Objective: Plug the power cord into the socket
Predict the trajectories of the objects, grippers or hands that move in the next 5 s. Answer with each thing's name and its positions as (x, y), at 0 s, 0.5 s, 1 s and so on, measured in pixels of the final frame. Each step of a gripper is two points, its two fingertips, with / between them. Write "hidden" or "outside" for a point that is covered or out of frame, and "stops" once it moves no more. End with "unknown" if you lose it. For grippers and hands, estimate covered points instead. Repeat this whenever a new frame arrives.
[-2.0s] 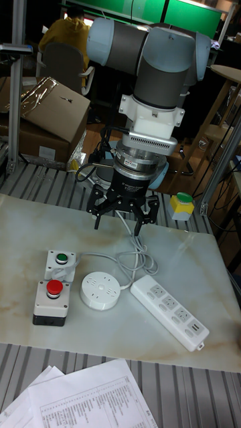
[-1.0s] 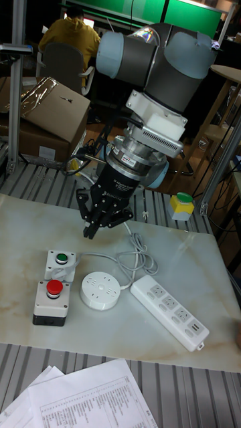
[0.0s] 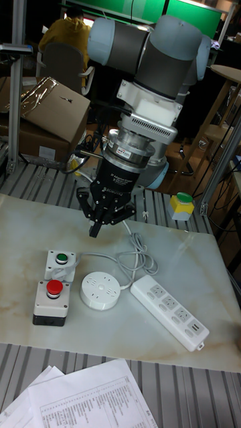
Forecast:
black two-finger gripper: (92, 236)/(95, 237) (90, 235)/(93, 236) (90, 233)/(95, 234) (92, 231)/(97, 232) (86, 238)/(90, 239) (79, 245)/(83, 245) (74, 249)/(84, 249) (68, 252)/(93, 251) (73, 259)/(87, 252) (79, 267)/(79, 253) (77, 274)/(69, 259)

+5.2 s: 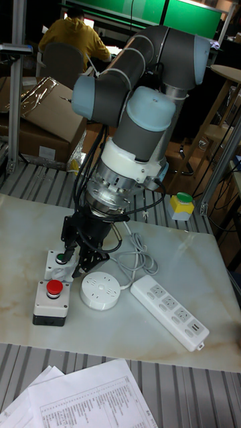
grey power cord plug: (61, 272) (61, 272) (61, 272) (61, 272) (61, 273) (70, 269) (86, 262) (109, 266) (118, 270) (117, 274) (115, 278)
black two-finger gripper: (75, 276)/(65, 261) (73, 277)/(62, 263) (71, 279)/(60, 266) (69, 280)/(57, 268) (65, 278)/(58, 270) (73, 272)/(68, 265) (88, 262)/(84, 255) (110, 266)/(109, 258) (119, 271)/(119, 263) (117, 274)/(119, 268) (115, 278)/(119, 272)

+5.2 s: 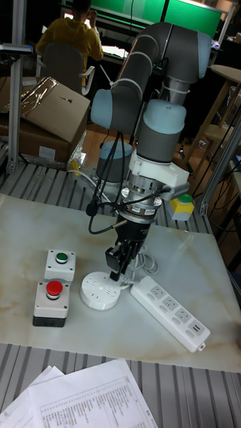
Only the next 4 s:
grey power cord plug: (115, 280) (118, 284) (117, 286) (116, 287) (115, 288) (114, 289) (112, 288) (109, 288) (108, 287)
round white power socket: (100, 291) (100, 291) (100, 291) (100, 291) (100, 291) (100, 291) (98, 289) (96, 287) (95, 286)
black two-finger gripper: (114, 279)/(119, 273) (116, 284)/(121, 277) (115, 286)/(120, 280) (114, 288)/(119, 281) (113, 288)/(118, 281) (112, 288)/(117, 282) (108, 286)/(116, 278) (104, 283)/(114, 274) (101, 282)/(113, 272)

